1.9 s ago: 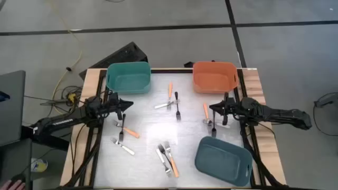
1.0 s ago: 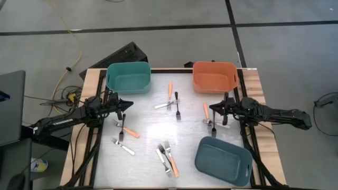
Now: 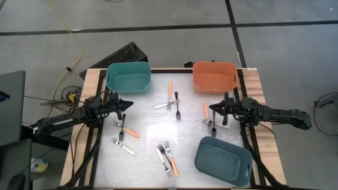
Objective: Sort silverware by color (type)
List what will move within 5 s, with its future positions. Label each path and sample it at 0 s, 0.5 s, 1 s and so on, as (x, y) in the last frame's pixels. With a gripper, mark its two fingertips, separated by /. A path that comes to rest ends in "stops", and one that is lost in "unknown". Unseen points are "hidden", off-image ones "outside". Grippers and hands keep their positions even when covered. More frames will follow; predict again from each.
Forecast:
white-handled fork: (217, 123) (217, 123) (217, 123) (217, 123) (217, 123) (217, 123) (217, 123) (217, 123) (219, 122) (203, 110) (187, 108)
robot's left gripper: (134, 103)/(134, 103) (134, 103)/(134, 103) (134, 102)/(134, 102) (131, 93)/(131, 93) (145, 97)/(145, 97) (145, 95)/(146, 98) (145, 95)/(146, 99) (145, 95)/(146, 99) (145, 95)/(146, 100) (145, 94)/(147, 99) (153, 88)/(153, 92)
robot's right gripper: (209, 107)/(209, 106) (209, 107)/(209, 106) (209, 107)/(209, 106) (210, 102)/(210, 101) (211, 111)/(211, 110) (219, 125)/(220, 119) (220, 128)/(222, 121) (219, 129)/(220, 123) (218, 125)/(218, 124) (204, 113)/(204, 111) (172, 105)/(171, 103)

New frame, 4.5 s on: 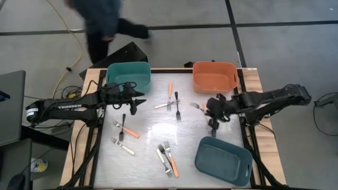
white-handled fork: (203, 110) (187, 108) (170, 107) (161, 106) (161, 106) (161, 106) (161, 106) (139, 89) hidden hidden hidden
robot's left gripper: (145, 94)/(147, 99) (153, 88)/(153, 92) (158, 90)/(157, 95) (159, 95)/(158, 101) (157, 95)/(156, 101) (157, 96)/(156, 100) (154, 95)/(154, 95) (142, 77)/(142, 77) (137, 73)/(137, 73) (133, 76)/(133, 76) (134, 74)/(134, 78)
robot's right gripper: (204, 113)/(204, 111) (172, 105)/(171, 103) (164, 111)/(163, 109) (165, 112)/(163, 111) (164, 113)/(164, 112) (164, 113)/(163, 112) (165, 110)/(162, 106) (169, 101)/(166, 99) (169, 102)/(165, 99) (172, 104)/(168, 100) (176, 105)/(174, 98)

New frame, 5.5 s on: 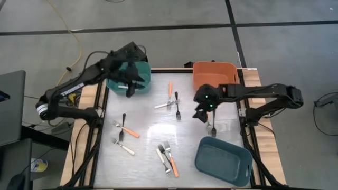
orange-handled fork: (207, 118) (207, 118) (207, 118) (205, 116) (196, 106) (199, 83) (207, 74) (209, 75) stops
black fork: (214, 122) (214, 122) (214, 122) (215, 123) (219, 123) stops
robot's left gripper: (146, 82)/(146, 87) (153, 97)/(153, 102) (154, 95)/(154, 100) (154, 95)/(154, 100) (154, 96)/(153, 101) (153, 96)/(153, 101) (152, 92)/(153, 96) (151, 89)/(153, 92) (151, 87)/(153, 92) (153, 101)/(152, 106) (153, 104)/(151, 109)
robot's right gripper: (193, 118)/(196, 111) (204, 121)/(212, 118) (203, 122)/(211, 120) (208, 120)/(210, 119) (194, 112)/(195, 112) (200, 87)/(200, 86) (210, 76)/(211, 75) (214, 79)/(214, 77) (217, 84)/(220, 79) (214, 107)/(218, 105) (218, 122)/(223, 120)

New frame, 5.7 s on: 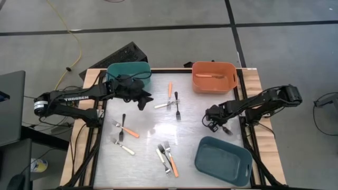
black fork: (221, 125) (202, 117) (201, 121) (212, 154) (212, 159) hidden hidden hidden (222, 174) stops
dark blue plastic bin: (223, 161) (223, 161) (223, 161) (223, 161) (222, 160) (224, 160) (227, 165) stops
robot's left gripper: (152, 95)/(154, 98) (149, 95)/(152, 98) (146, 105)/(146, 110) (141, 115)/(139, 120) (143, 116)/(141, 121) (143, 112)/(143, 117) (146, 108)/(146, 113) (146, 107)/(146, 112) (144, 113)/(143, 118) (144, 113)/(143, 118) (157, 106)/(157, 111)
robot's right gripper: (216, 121)/(217, 121) (202, 118)/(202, 118) (201, 124)/(201, 124) (213, 158)/(213, 158) (215, 158)/(215, 158) (218, 165)/(218, 164) (227, 174)/(227, 174) (223, 178)/(223, 176) (225, 183)/(227, 175) (205, 163)/(208, 157) (194, 123)/(195, 118)

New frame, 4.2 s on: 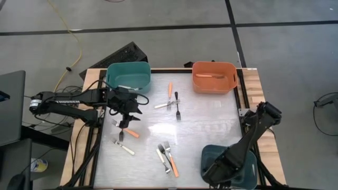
robot's left gripper: (142, 114)/(141, 120) (148, 110)/(147, 115) (166, 100)/(167, 105) (168, 100)/(169, 104) (162, 105)/(163, 109) (158, 110)/(159, 111) (162, 99)/(162, 99) (152, 94)/(152, 94) (166, 100)/(167, 105) (167, 102)/(167, 107) (163, 107)/(163, 108)
robot's right gripper: (226, 183)/(228, 175) (193, 138)/(195, 133) (194, 116)/(194, 112) (200, 108)/(199, 104) (202, 103)/(200, 99) (202, 101)/(201, 97) (198, 98)/(198, 94) (191, 94)/(192, 91) (190, 102)/(190, 99) (191, 103)/(191, 99) (190, 97)/(191, 94)

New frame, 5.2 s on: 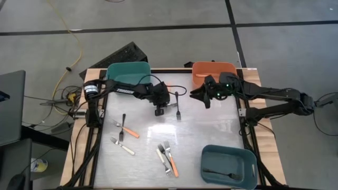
white-handled fork: (166, 106) (165, 105) (165, 105) (165, 105) (165, 104) (171, 102) (176, 101) stops
robot's left gripper: (163, 108)/(163, 108) (164, 97)/(164, 97) (168, 103)/(168, 104) (170, 104)/(169, 110) (170, 103)/(170, 103) (153, 80)/(153, 80) (159, 86)/(159, 87) (175, 98)/(176, 103) (173, 98)/(175, 105) (171, 106)/(171, 107) (170, 104)/(170, 105)
robot's right gripper: (189, 96)/(190, 93) (188, 96)/(189, 93) (187, 98)/(188, 95) (187, 100)/(188, 97) (187, 100)/(188, 97) (187, 97)/(188, 94) (186, 102)/(188, 99) (186, 105)/(187, 102) (188, 108)/(189, 105) stops

